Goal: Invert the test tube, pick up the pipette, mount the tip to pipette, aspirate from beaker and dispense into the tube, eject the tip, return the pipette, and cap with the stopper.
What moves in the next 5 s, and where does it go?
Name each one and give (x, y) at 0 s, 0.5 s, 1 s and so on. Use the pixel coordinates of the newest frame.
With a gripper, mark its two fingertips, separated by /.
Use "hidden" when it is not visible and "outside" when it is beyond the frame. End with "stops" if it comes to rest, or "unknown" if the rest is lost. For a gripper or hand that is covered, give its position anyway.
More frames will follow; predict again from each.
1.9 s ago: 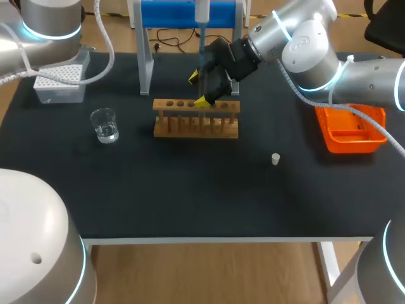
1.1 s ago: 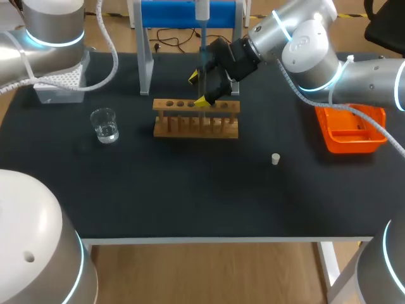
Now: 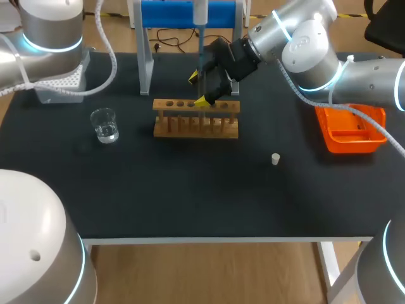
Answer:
white pipette with blue tip: (201, 21) (197, 20) (200, 19) (202, 20) (200, 24) (201, 27) (200, 29) (200, 31) (200, 33) stops
robot's left gripper: outside outside outside outside outside outside outside outside/(206, 2) (204, 1)/(206, 6) (204, 2)/(206, 7) (206, 3)/(209, 8)

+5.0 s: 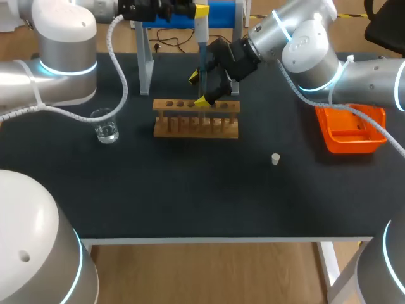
robot's right gripper: (194, 105)/(189, 85) (194, 105)/(189, 85) (194, 105)/(189, 85) (194, 105)/(189, 85) (194, 105)/(189, 85) (194, 105)/(189, 85) (203, 99)/(197, 77) (227, 84)/(225, 62) (248, 55)/(251, 30) (248, 50)/(250, 25) (242, 5)/outside

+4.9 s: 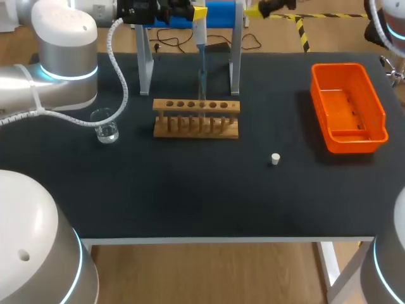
robot's right gripper: (243, 14)/outside outside outside outside outside outside outside outside outside outside outside

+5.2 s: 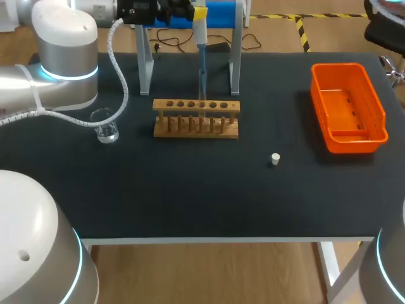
robot's right gripper: outside (241, 56)/(238, 29) (233, 85)/(230, 59) (217, 89)/(212, 65) (206, 92)/(201, 71) (206, 103)/(200, 82) (201, 104)/(196, 84) (196, 106)/(191, 86) stops

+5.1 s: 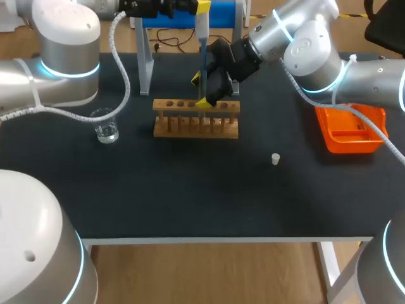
white pipette with blue tip: (202, 31) (203, 29) (204, 24) (207, 21) (207, 17) (204, 13) (190, 27) (180, 57) (193, 93) (198, 99) (199, 98)
robot's left gripper: outside/(210, 3) outside outside outside outside outside outside (181, 25)/(185, 31) (201, 69)/(203, 77) (205, 76)/(206, 83) (207, 76)/(208, 83)

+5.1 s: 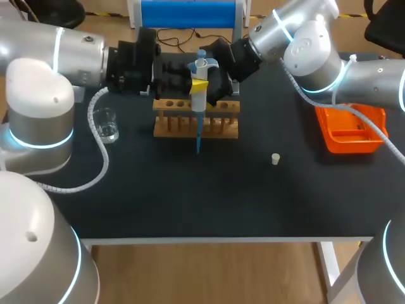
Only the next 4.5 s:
robot's right gripper: (196, 106)/(191, 86) (196, 106)/(191, 86) (216, 107)/(212, 86) (245, 112)/(239, 90) (254, 129)/(243, 104) (232, 127)/(224, 102) (213, 127)/(206, 100) (201, 119)/(197, 92) (191, 117)/(188, 91) (186, 115)/(184, 89)

